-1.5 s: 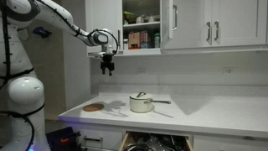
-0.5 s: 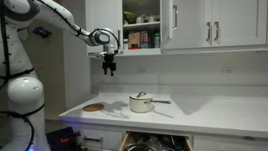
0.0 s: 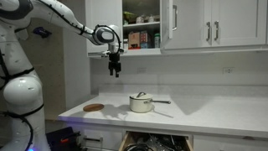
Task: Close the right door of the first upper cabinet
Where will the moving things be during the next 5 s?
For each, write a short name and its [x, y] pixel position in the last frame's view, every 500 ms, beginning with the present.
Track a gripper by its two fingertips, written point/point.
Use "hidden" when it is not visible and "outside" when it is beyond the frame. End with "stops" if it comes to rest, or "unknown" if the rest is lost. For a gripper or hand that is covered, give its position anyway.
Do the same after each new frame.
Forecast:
gripper: [117, 77]/[112, 75] [121, 76]/[117, 75] [121, 75]/[119, 75] [118, 68]/[119, 70] [123, 57]/[123, 60] [138, 42]/[136, 48] [165, 28]/[156, 38] [186, 18]/[173, 30] [198, 14]/[184, 27] [204, 11]/[189, 24] [209, 6]/[195, 20]

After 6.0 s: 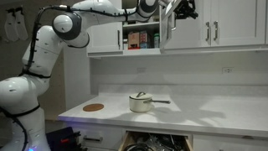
white cabinet door with metal handle: [167, 21] [165, 21] [161, 21] [155, 22] [151, 22] [148, 22] [145, 23] stops
gripper: [198, 15]/[196, 17] [194, 18]/[194, 18] [187, 26]/[187, 26] [173, 29]/[173, 29] [162, 33]/[162, 33] [152, 37]/[152, 37] [149, 39]/[148, 39] [146, 40]/[146, 40] [140, 42]/[140, 42] [139, 42]/[139, 42] [140, 42]/[138, 43]

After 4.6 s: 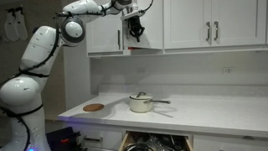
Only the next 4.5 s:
gripper: [139, 42]/[139, 42] [141, 42]/[138, 43] [145, 40]/[136, 42] [149, 32]/[138, 36] [150, 31]/[139, 34] [137, 29]/[126, 30] [131, 30]/[120, 30] [135, 38]/[124, 38] [138, 41]/[127, 42] [136, 43]/[125, 44]

